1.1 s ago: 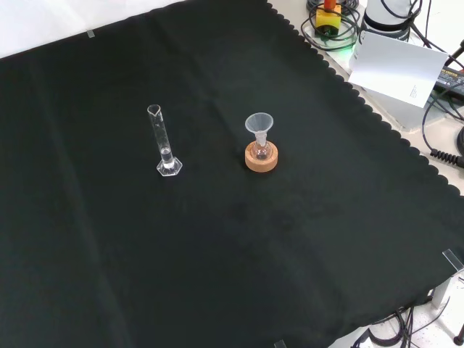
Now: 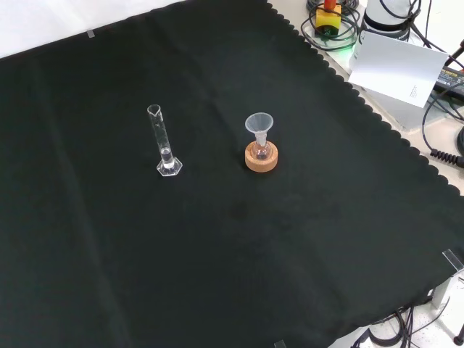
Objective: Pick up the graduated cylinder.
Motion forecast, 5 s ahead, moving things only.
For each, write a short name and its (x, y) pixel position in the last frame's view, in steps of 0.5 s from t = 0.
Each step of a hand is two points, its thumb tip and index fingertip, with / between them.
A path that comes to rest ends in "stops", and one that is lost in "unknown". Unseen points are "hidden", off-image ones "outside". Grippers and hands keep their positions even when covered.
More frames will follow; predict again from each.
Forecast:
five-fingered robot hand: outside outside outside outside (168, 88)/(117, 81) (174, 99)/(124, 94) (180, 109)/(131, 107) (181, 120)/(133, 118) (178, 125)/(131, 125) (178, 129)/(133, 129) (178, 133)/(135, 133)

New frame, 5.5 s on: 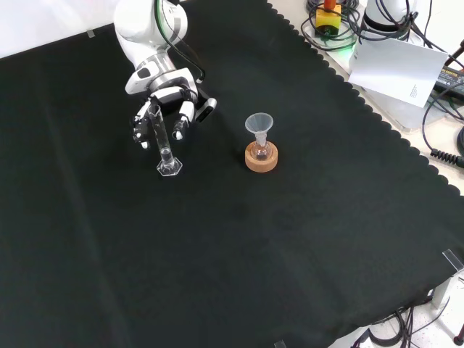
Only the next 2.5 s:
clear glass graduated cylinder: (162, 141) (162, 141) (161, 140) (162, 136) (163, 126) (165, 116)
five-fingered robot hand: (178, 137)/(137, 138) (175, 140)/(140, 141) (173, 143)/(143, 144) (172, 141)/(146, 142) (172, 132)/(149, 132) (173, 124)/(152, 122)

